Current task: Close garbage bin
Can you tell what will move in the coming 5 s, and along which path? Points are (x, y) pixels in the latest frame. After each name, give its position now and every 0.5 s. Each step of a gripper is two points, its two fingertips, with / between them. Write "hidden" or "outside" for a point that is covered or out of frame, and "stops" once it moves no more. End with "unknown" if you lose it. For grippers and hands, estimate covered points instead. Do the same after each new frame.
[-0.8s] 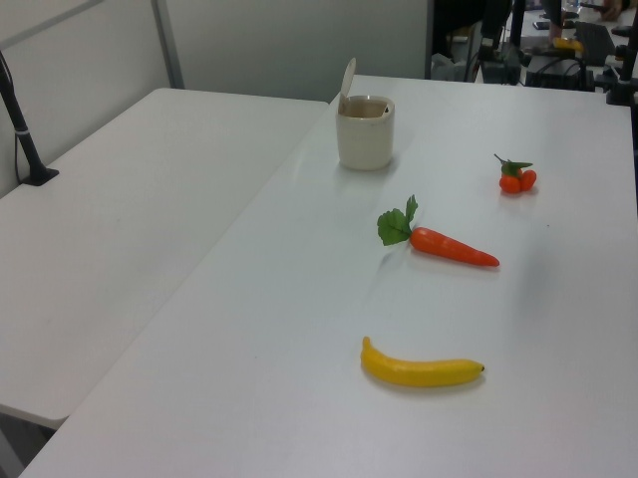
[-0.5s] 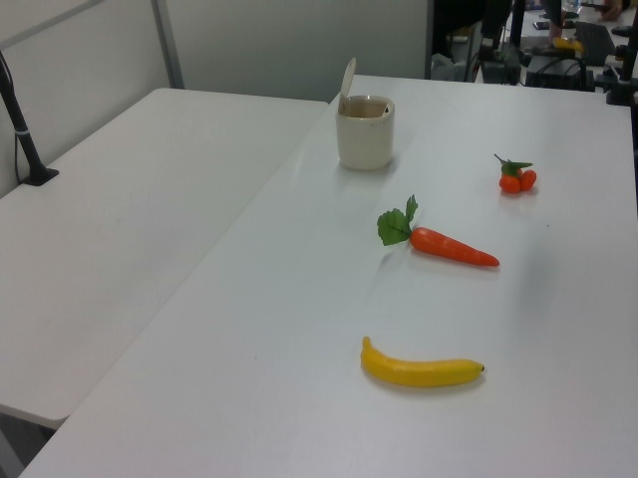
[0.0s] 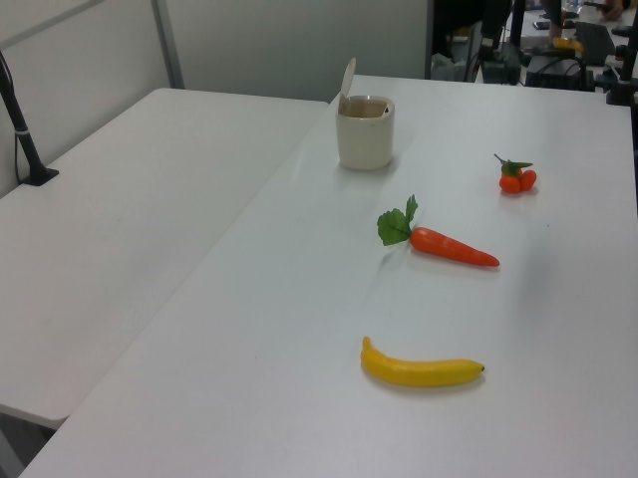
gripper: (491, 48)/(483, 59) (488, 53)/(482, 62) (481, 64)/(481, 64) (469, 71)/(469, 71) (432, 62)/(432, 63) (396, 56)/(396, 57) (375, 45)/(375, 45) (354, 35)/(354, 36) (345, 46)/(345, 46) (342, 56)/(342, 56) (341, 63)/(341, 63)

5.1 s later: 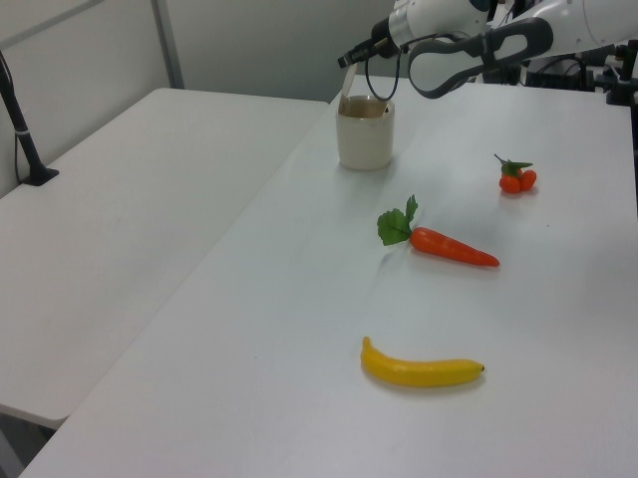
white garbage bin lid: (348, 83) (350, 87) (354, 93) (359, 102) (363, 108) stops
gripper: (342, 63)/(342, 63) (347, 70)/(347, 70) (360, 80)/(360, 80) (369, 91)/(369, 91) (376, 105)/(376, 105) (377, 106)/(377, 106) (376, 94)/(376, 94) (390, 71)/(390, 71) (449, 66)/(443, 70) (482, 54)/(461, 60) (476, 64)/(457, 72)

